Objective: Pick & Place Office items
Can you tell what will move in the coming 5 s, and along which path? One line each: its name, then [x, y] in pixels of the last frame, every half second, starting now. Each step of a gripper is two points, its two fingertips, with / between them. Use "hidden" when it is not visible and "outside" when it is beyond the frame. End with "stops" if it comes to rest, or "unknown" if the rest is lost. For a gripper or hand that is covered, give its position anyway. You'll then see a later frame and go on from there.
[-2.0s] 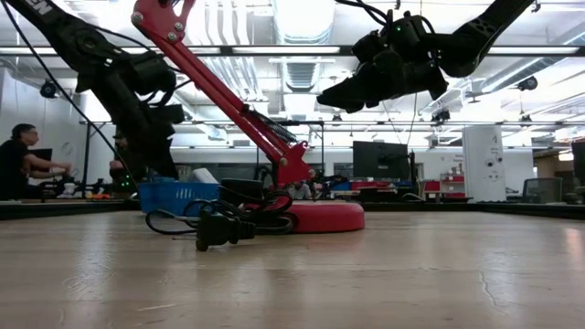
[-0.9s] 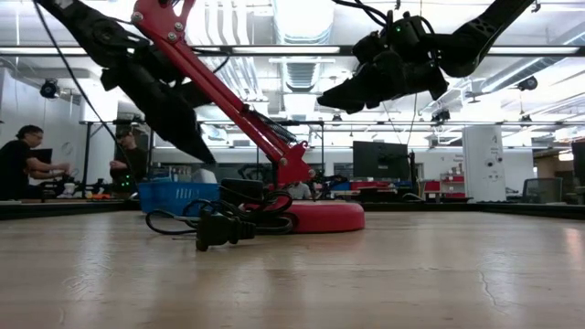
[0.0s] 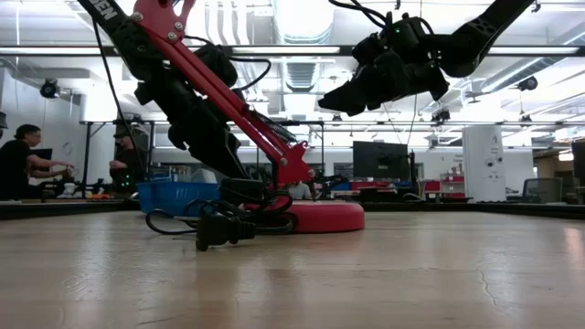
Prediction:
robot's left gripper: [247, 182]/[241, 180] [255, 178]/[249, 179] [243, 198]/[239, 198] [249, 211]/[245, 212] [255, 205]/[251, 206] [255, 204]/[255, 204] [264, 200]/[264, 200] [275, 206]/[275, 206] [279, 183]/[279, 183] [240, 152]/[240, 152] [211, 148]/[211, 148]
robot's right gripper: [323, 97]/[316, 104] [323, 97]/[316, 104] [323, 99]/[317, 106] [324, 101]/[317, 109] [324, 101]/[317, 109] [324, 102]/[318, 110] [324, 102]/[318, 111] [324, 102]/[318, 110] [329, 137]/[323, 143] [307, 172]/[302, 174] [291, 182]/[286, 182]

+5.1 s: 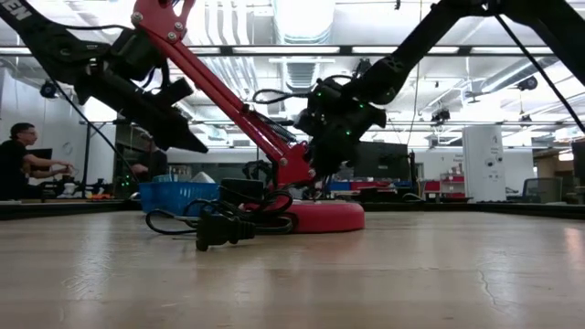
robot's left gripper: [208, 151]/[208, 151] [203, 149]/[204, 150] [204, 148]/[205, 149] [207, 139]/[209, 141] [207, 140]/[209, 141] [207, 139]/[210, 141] [209, 138]/[211, 139] stops
robot's right gripper: [293, 184]/[287, 184] [298, 194]/[291, 193] [297, 194]/[290, 193] [299, 196]/[292, 196] [296, 193]/[290, 192] [298, 196]/[291, 196] [295, 193]/[289, 194] [291, 193]/[287, 195] [283, 194]/[286, 200] [296, 205]/[294, 207] [294, 206]/[293, 207]

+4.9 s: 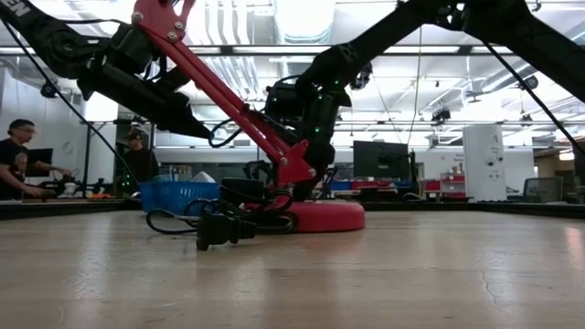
small white cylindrical adapter: hidden hidden hidden hidden [256, 157] [243, 116] [245, 82] [241, 68] [240, 63] [240, 60] [239, 56]
robot's left gripper: [211, 137]/[213, 138] [211, 137]/[213, 137] [211, 137]/[213, 137] [212, 136]/[214, 137] [211, 134]/[213, 134] [211, 102]/[212, 100] [210, 83]/[211, 75] [222, 73]/[221, 65] [238, 62]/[237, 54] [242, 54]/[241, 48] [244, 52]/[243, 47]
robot's right gripper: [295, 206]/[294, 207] [293, 206]/[292, 207] [289, 205]/[289, 206] [263, 186]/[263, 187] [261, 155]/[263, 156] [244, 124]/[244, 125] [250, 80]/[249, 82] [244, 67]/[243, 71] [244, 63]/[243, 67] [243, 60]/[243, 64] [242, 56]/[241, 60]

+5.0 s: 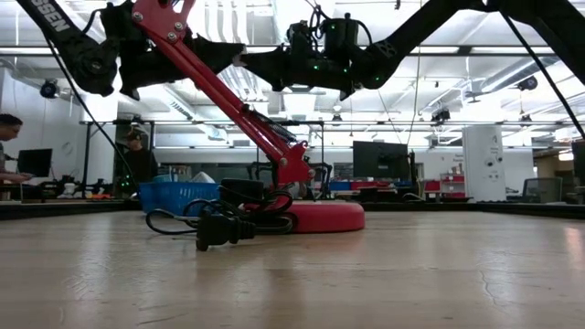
small white cylindrical adapter: [239, 56] [239, 56] [239, 56] [239, 56] [239, 57] [239, 57] [239, 57] [238, 61] [233, 68] [226, 72] [224, 74]
robot's left gripper: [244, 52]/[243, 47] [250, 51]/[250, 46] [250, 49]/[249, 44] [250, 48]/[250, 45] [250, 49]/[250, 47] [250, 49]/[250, 47] [250, 49]/[250, 46] [250, 49]/[250, 47] [243, 62]/[244, 60] [235, 67]/[236, 65] [235, 69]/[235, 67]
robot's right gripper: [242, 56]/[241, 60] [242, 56]/[241, 60] [242, 56]/[241, 60] [242, 56]/[241, 60] [242, 55]/[241, 59] [242, 55]/[241, 59] [242, 55]/[241, 60] [241, 66]/[240, 78] [252, 91]/[251, 101] [297, 76]/[299, 84] [367, 66]/[362, 79]

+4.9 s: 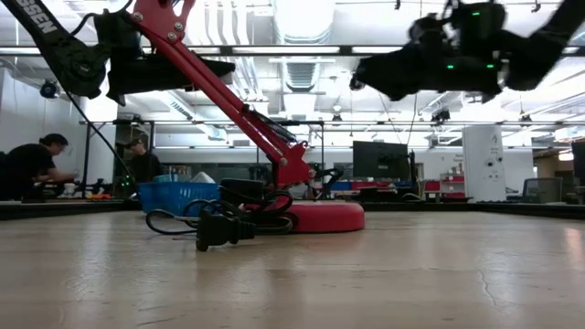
small white cylindrical adapter: [224, 74] [224, 74] [223, 83] [214, 106] [195, 131] [184, 150] [184, 172] [182, 176] stops
robot's left gripper: [235, 69]/[235, 67] [235, 68]/[235, 67] [235, 69]/[235, 67] [233, 109]/[234, 106] [209, 132]/[211, 128] [194, 155]/[197, 153] [195, 174]/[198, 172] [193, 181]/[195, 179] [193, 179]/[196, 176] [196, 170]/[200, 166] [193, 110]/[191, 101]
robot's right gripper: [356, 66]/[350, 78] [413, 66]/[403, 80] [429, 55]/[413, 73] [442, 58]/[425, 77] [448, 60]/[429, 78] stops

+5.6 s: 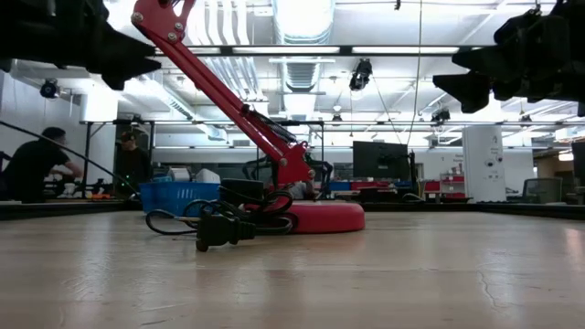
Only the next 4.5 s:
robot's left gripper: [163, 69]/[157, 55] [153, 59]/[145, 35] [136, 35]/[110, 6] [150, 60]/[130, 37] [125, 52]/[87, 28] [133, 67]/[99, 48] [150, 81]/[130, 66] [150, 84]/[130, 70] stops
robot's right gripper: [449, 61]/[429, 82] [449, 62]/[429, 84] [444, 76]/[428, 100] [449, 72]/[429, 96] [463, 60]/[434, 88] [447, 71]/[427, 92] [427, 90]/[416, 106] [448, 67]/[425, 86] [468, 62]/[443, 82] [452, 82]/[441, 99]

